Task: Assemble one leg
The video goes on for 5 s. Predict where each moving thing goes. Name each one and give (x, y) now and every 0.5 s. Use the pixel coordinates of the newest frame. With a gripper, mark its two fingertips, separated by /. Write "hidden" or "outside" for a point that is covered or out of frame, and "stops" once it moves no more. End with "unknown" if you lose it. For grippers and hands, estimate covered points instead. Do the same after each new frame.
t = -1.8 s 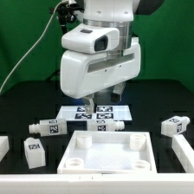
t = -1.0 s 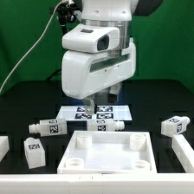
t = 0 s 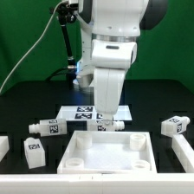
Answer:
white square tabletop: (109, 154) (109, 154) (109, 154) (109, 154) (116, 155) (130, 155) (137, 155) (138, 155) stops
gripper: (109, 125)/(111, 112) (121, 139)/(119, 124) (121, 146)/(120, 129) (119, 140)/(119, 135) (122, 139)/(122, 137) (137, 138)/(137, 137) (144, 136)/(144, 134) (145, 120)/(147, 108) (142, 121)/(150, 110) (135, 116)/(158, 110) (143, 115)/(170, 113)

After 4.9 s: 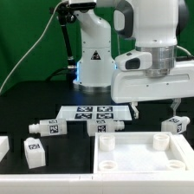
white table leg with tags: (175, 126) (175, 126) (175, 126) (175, 126) (175, 126) (175, 126) (175, 126) (175, 126) (175, 126) (174, 125) (170, 116)
gripper: (142, 116)/(169, 113) (139, 110)/(166, 112) (143, 106)/(167, 112) (148, 110)/(174, 114) (144, 111)/(171, 115) (146, 112)/(174, 113) (146, 109)/(173, 111) (153, 116)/(180, 123) (159, 120)/(185, 127) (165, 122)/(180, 126) (160, 113)/(172, 115)

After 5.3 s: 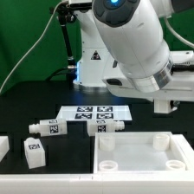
white table leg with tags: (166, 104) (170, 108) (184, 100) (192, 100) (191, 104) (182, 111) (176, 119) (176, 126) (177, 136) (178, 138) (177, 145)
gripper: (158, 101)/(171, 102) (165, 107)/(178, 108) (174, 94)/(190, 93) (191, 99)/outside (178, 102)/outside (179, 102)/outside (165, 116)/(182, 115) (166, 122)/(182, 121) (167, 132)/(183, 131) (169, 133)/(185, 132) (168, 140)/(184, 139)

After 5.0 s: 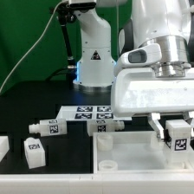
gripper: (168, 140)/(184, 139) (160, 140)/(190, 139) (156, 124)/(192, 122) (156, 124)/(192, 121) (156, 123)/(192, 120) (156, 131)/outside (162, 132)/(187, 130) (167, 131)/(184, 131) (168, 130)/(185, 135) (173, 130)/(184, 138) (164, 126)/(190, 142)

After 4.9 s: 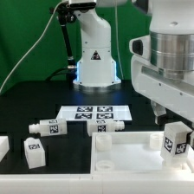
white square tabletop: (135, 155) (135, 155) (135, 155) (135, 155) (134, 154) (134, 154) (135, 155) (136, 155) (138, 155) stops
white table leg with tags: (176, 145) (176, 145) (176, 145) (176, 145) (173, 146) (172, 146) (172, 146) (173, 146) (175, 146) stops
gripper: (165, 126)/(189, 141) (157, 128)/outside (151, 133)/(192, 135) (156, 137)/(192, 133) (165, 136)/(181, 134) (162, 136)/(180, 136) (161, 134)/(178, 139) (170, 133)/(181, 140) (164, 127)/(192, 142) (163, 130)/outside (161, 133)/outside

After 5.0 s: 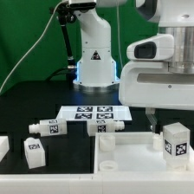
gripper: (161, 133)/outside (157, 136)/outside (166, 136)/(184, 134) (166, 135)/(184, 134) (167, 132)/(184, 136) (174, 131)/(185, 136) (164, 125)/(192, 137) (160, 126)/outside (160, 130)/outside (161, 132)/(192, 129) (169, 132)/(185, 131)

